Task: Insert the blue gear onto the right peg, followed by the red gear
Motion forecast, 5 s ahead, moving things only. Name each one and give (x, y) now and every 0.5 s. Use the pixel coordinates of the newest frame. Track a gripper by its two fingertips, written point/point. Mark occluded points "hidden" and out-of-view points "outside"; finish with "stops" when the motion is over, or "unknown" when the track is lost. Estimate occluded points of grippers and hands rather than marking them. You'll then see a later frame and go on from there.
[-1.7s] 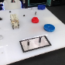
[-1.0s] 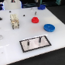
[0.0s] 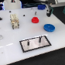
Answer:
blue gear: (49, 28) (49, 28) (49, 28) (49, 28) (49, 28) (49, 28) (49, 28) (50, 28) (50, 28) (51, 26) (51, 25)
gripper: (48, 15)/outside (47, 24)/(63, 23) (45, 32)/(60, 30) (45, 33)/(60, 31) (46, 32)/(61, 30) (42, 31)/(58, 30) (40, 33)/(55, 31) (40, 33)/(55, 31) (43, 32)/(53, 31) (44, 29)/(55, 28) (42, 28)/(55, 26)

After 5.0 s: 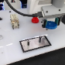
blue gear: (51, 25) (48, 28) (45, 31) (42, 33) (40, 35) (39, 35) (40, 36) (40, 36) (40, 36) (41, 36) (42, 36)
gripper: (42, 28)/(55, 26) (37, 29)/(51, 28) (33, 34)/(48, 33) (27, 39)/(42, 37) (25, 40)/(40, 38) (27, 38)/(42, 36) (27, 40)/(42, 38) (27, 40)/(42, 38) (27, 40)/(42, 38) (28, 40)/(42, 38) (30, 40)/(44, 38)

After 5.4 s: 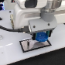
blue gear: (42, 37) (42, 36) (41, 36) (41, 37) (42, 38) (42, 39) (41, 40) (41, 41) (40, 41) stops
gripper: (29, 41)/(44, 39) (30, 40)/(44, 38) (29, 39)/(43, 37) (29, 41)/(43, 39) (29, 41)/(44, 39) (29, 44)/(44, 42) (29, 47)/(42, 45) (28, 42)/(48, 39) (26, 30)/(46, 28) (24, 22)/(41, 20) (24, 20)/(39, 18)

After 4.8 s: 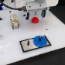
red gear: (35, 20) (35, 20) (35, 20) (35, 20) (37, 19) (41, 15) (45, 14) (49, 13) (51, 16) (51, 23) (48, 29)
gripper: (24, 20)/(39, 18) (24, 21)/(39, 20) (24, 24)/(38, 22) (26, 24)/(38, 23) (30, 22)/(37, 21) (34, 17)/(41, 17) (38, 13)/(46, 13) (42, 13)/(51, 12) (44, 17)/(54, 16) (43, 24)/(54, 23) (39, 33)/(50, 31)

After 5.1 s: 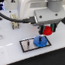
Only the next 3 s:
red gear: (47, 31) (43, 35) (42, 37) (43, 35) (42, 36) (41, 40) (41, 40)
gripper: (39, 33)/(49, 32) (33, 40)/(44, 38) (32, 41)/(43, 40) (33, 37)/(44, 36) (32, 40)/(42, 39) (31, 44)/(41, 43) (31, 44)/(44, 43)

